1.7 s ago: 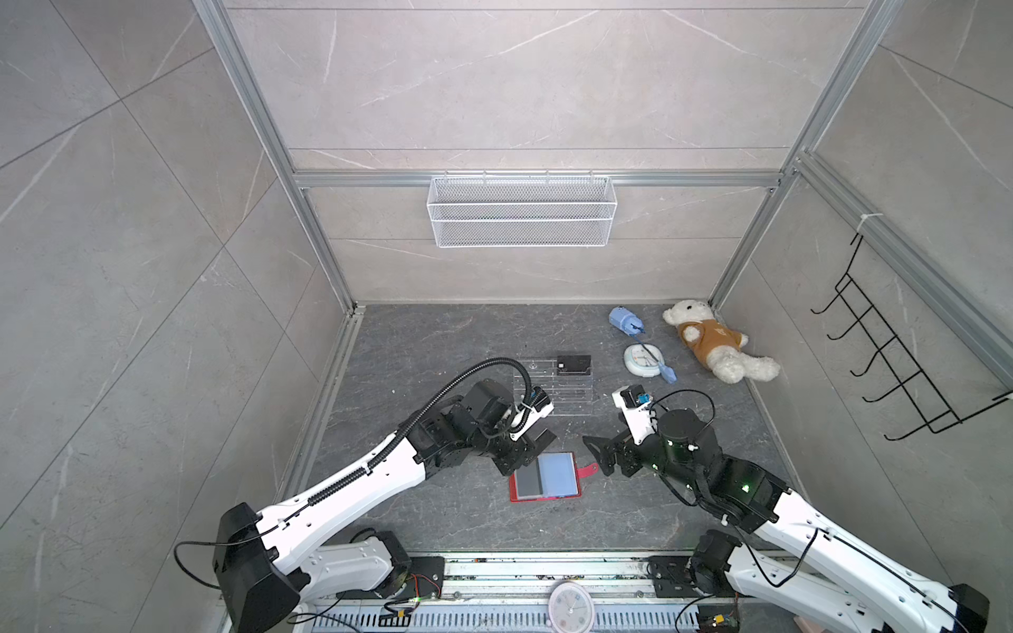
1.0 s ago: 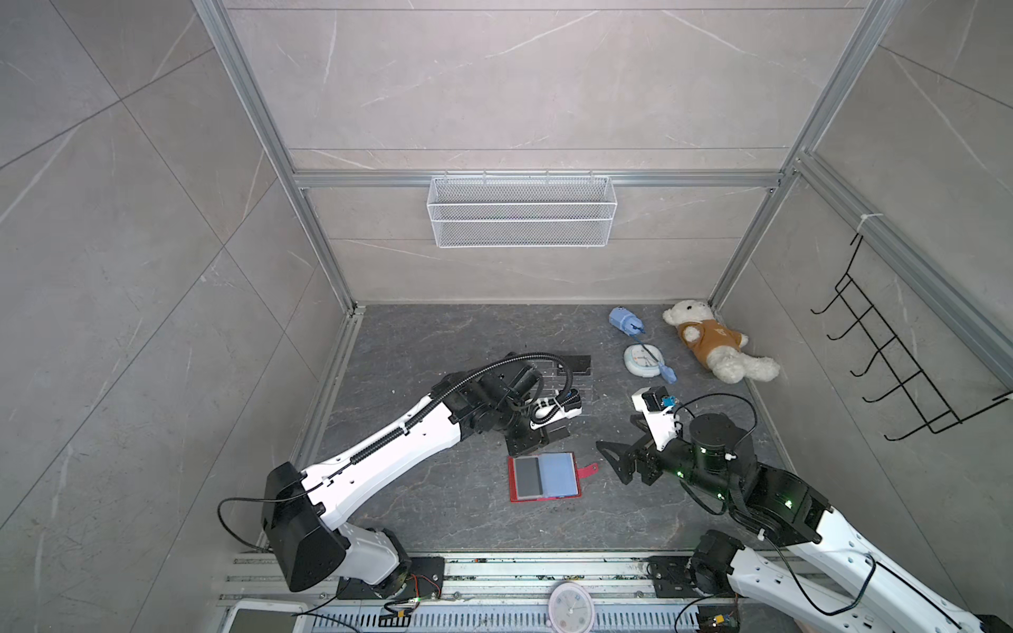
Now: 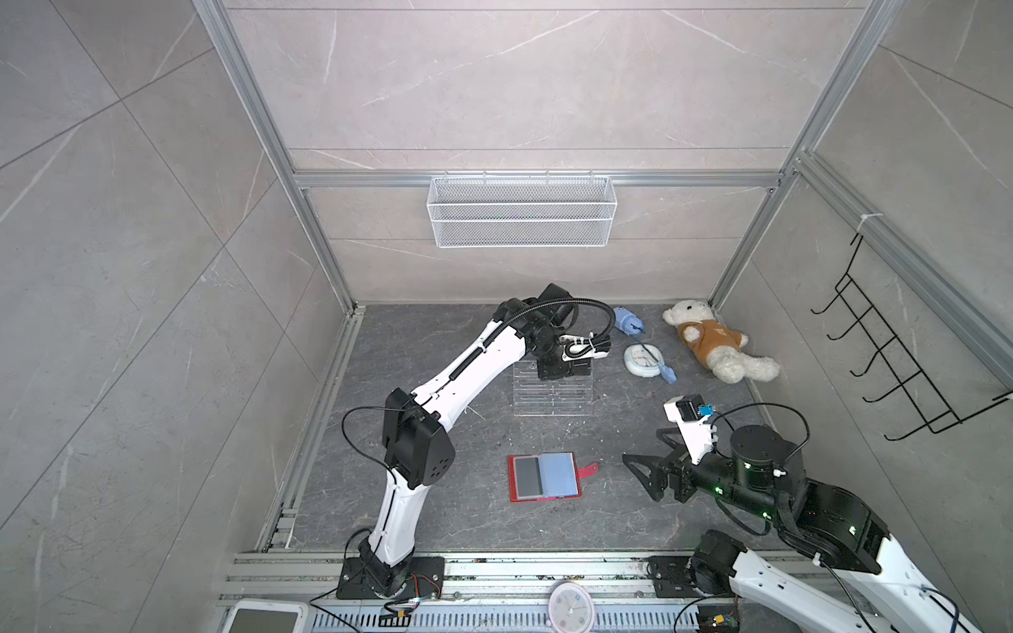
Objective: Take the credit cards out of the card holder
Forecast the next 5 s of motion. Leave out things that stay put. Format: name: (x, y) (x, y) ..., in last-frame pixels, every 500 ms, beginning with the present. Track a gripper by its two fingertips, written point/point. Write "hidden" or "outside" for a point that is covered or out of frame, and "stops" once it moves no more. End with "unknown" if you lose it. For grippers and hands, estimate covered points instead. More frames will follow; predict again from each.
robot's left gripper: (569, 369)/(569, 370) (572, 366)/(572, 367) (573, 363)/(573, 364) (573, 364)/(573, 365) (574, 364)/(574, 365) (575, 365)/(575, 366) (578, 365)/(578, 366) (577, 362)/(578, 364) (578, 363)/(578, 368) (577, 358)/(577, 363) (579, 351)/(579, 356)

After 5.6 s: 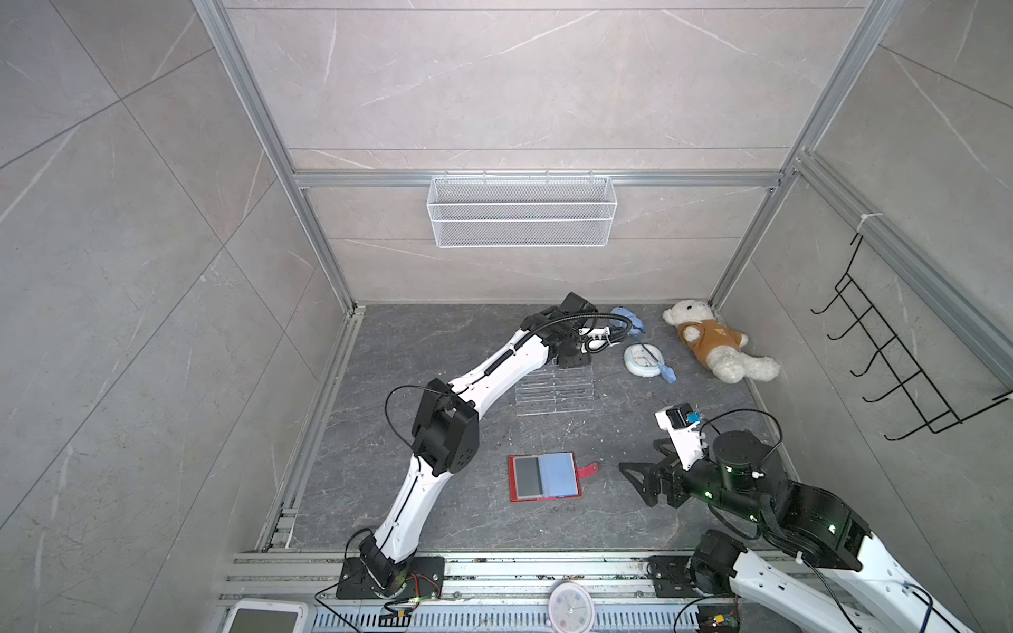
robot's left gripper: (580, 338)/(584, 357) (578, 332)/(585, 360) (577, 340)/(584, 367) (573, 334)/(580, 361) (568, 328)/(576, 355) (564, 329)/(573, 355) (548, 315)/(568, 342) (494, 356)/(535, 382) (481, 461)/(514, 462) (496, 489)/(518, 475) (507, 486)/(525, 471)
robot's right gripper: (620, 466)/(653, 444) (620, 466)/(653, 444) (620, 467)/(652, 445) (620, 467)/(652, 445) (620, 467)/(652, 445) (620, 467)/(652, 445) (622, 456)/(656, 437) (599, 453)/(631, 438) (571, 466)/(587, 463) (563, 475)/(569, 474) (567, 480)/(572, 480)

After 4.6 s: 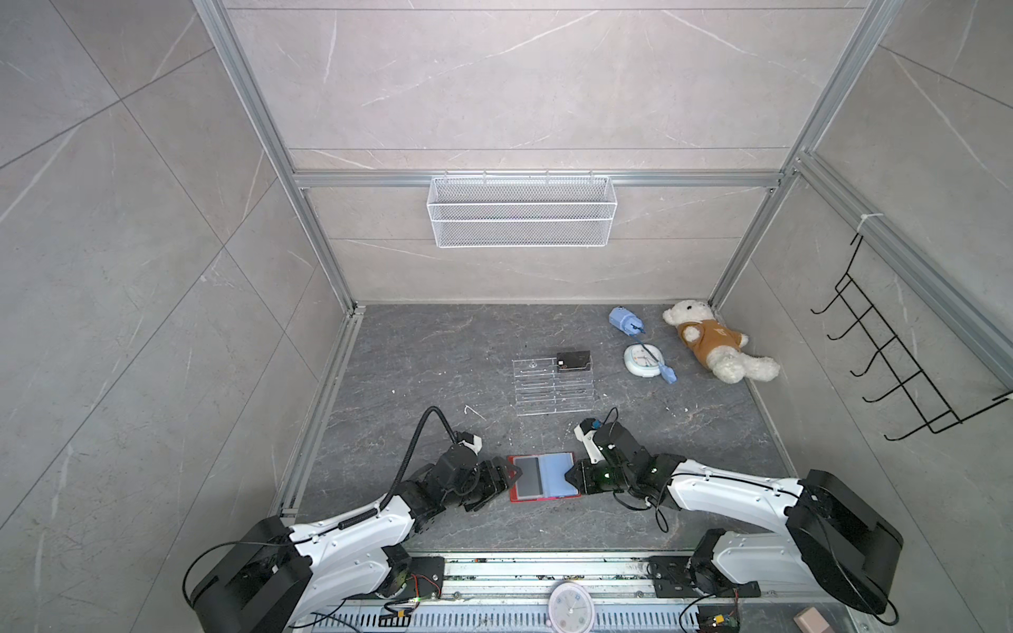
robot's left gripper: (499, 488)/(520, 473) (509, 485)/(525, 471) (515, 479)/(520, 475) (519, 472)/(523, 469) (520, 472)/(521, 472) stops
robot's right gripper: (565, 477)/(571, 477) (567, 480)/(572, 480) (565, 479)/(570, 479) (565, 479)/(569, 479) (564, 479)/(569, 479) (555, 474)/(585, 469) (536, 491)/(573, 476) stops

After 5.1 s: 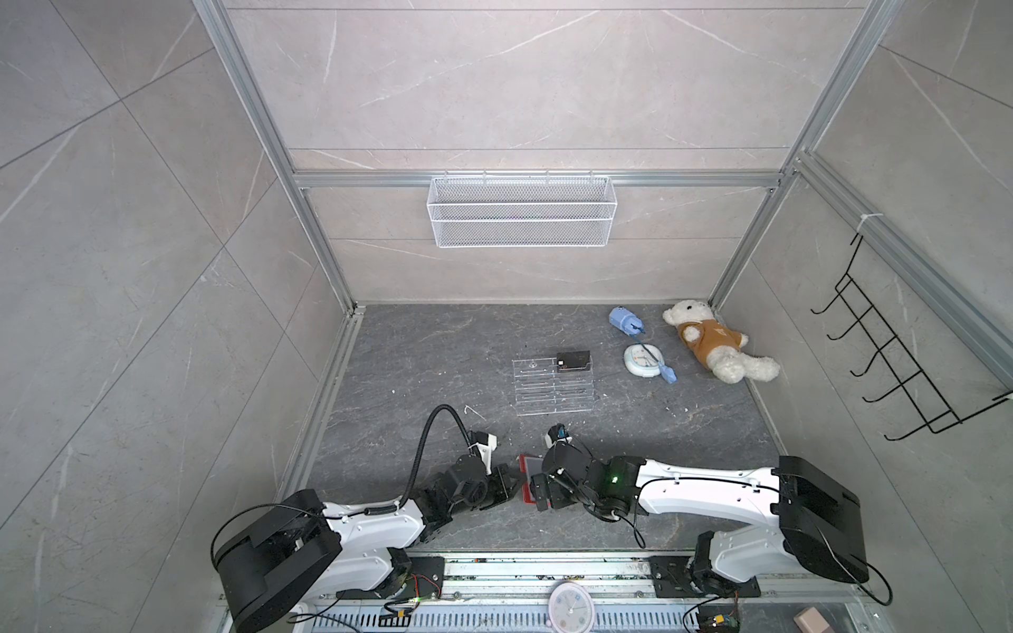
robot's left gripper: (524, 478)/(525, 478) (524, 478)/(525, 478) (524, 479)/(525, 479) (524, 480)/(524, 479) (523, 479)/(523, 479) (520, 479)/(521, 479) (520, 480)/(521, 479) (512, 480)/(520, 478) (510, 461)/(530, 456) (536, 476)/(549, 471) (537, 482)/(549, 476)
robot's right gripper: (532, 488)/(570, 476) (528, 492)/(566, 481) (533, 488)/(571, 478) (535, 487)/(574, 477) (531, 492)/(569, 481) (531, 494)/(567, 484) (531, 507)/(567, 496) (558, 501)/(595, 494) (568, 473)/(579, 473) (569, 475)/(570, 475) (564, 475)/(566, 475)

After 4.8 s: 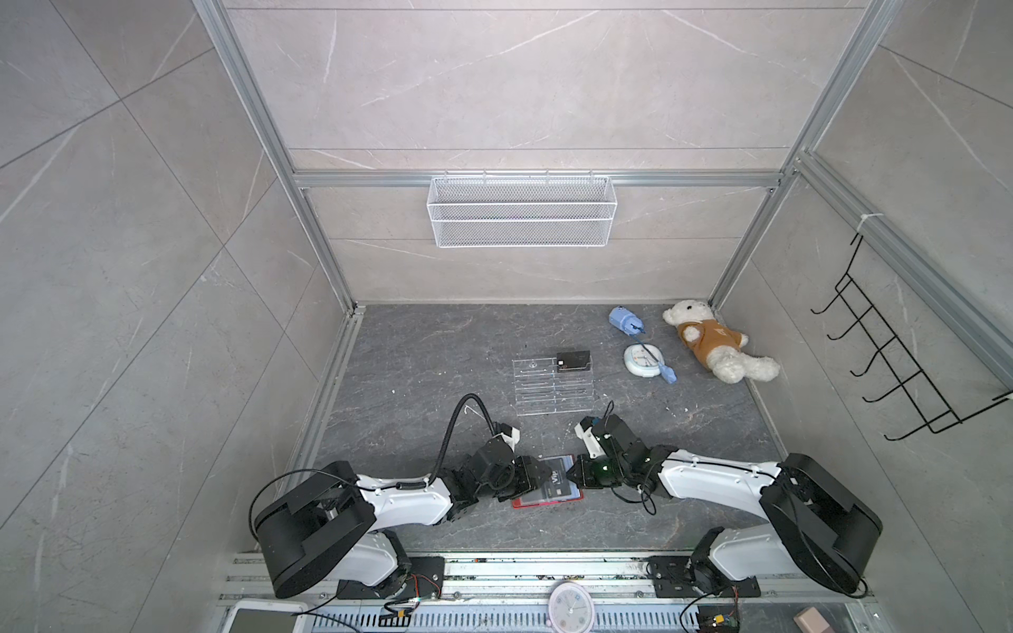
dark credit card with white lettering: (554, 478) (553, 478) (553, 478) (551, 478) (547, 478) (541, 475) (536, 465) (538, 440) (539, 409) (538, 383) (540, 368)
robot's left gripper: (538, 478)/(551, 473) (539, 482)/(548, 477) (542, 480)/(546, 476) (543, 477)/(544, 477) (541, 478)/(542, 478) (536, 477)/(536, 476) (530, 465)/(530, 465) (532, 438)/(533, 438) (534, 419)/(535, 420) (534, 381)/(534, 381) (538, 371)/(539, 372)
robot's right gripper: (567, 476)/(568, 476) (563, 476)/(565, 476) (563, 476)/(564, 476) (563, 477)/(564, 477) (563, 477)/(564, 477) (564, 478)/(565, 478) (564, 462)/(577, 460) (579, 441)/(610, 428) (595, 447)/(626, 430) (600, 451)/(631, 432) (603, 444)/(637, 425)

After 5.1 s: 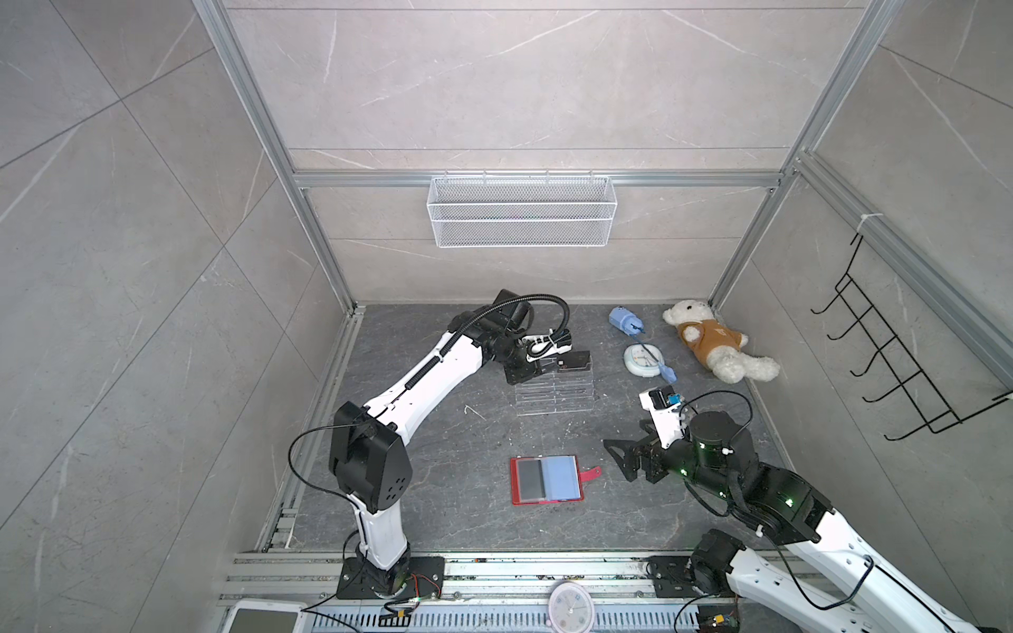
robot's left gripper: (539, 369)/(539, 369) (538, 366)/(538, 367) (537, 362)/(537, 363) (535, 362)/(535, 363) (535, 364)/(535, 365) (536, 359)/(536, 360) (535, 362)/(535, 362) (536, 361)/(536, 362) (538, 363)/(538, 368) (537, 350)/(538, 362) (536, 337)/(538, 352)

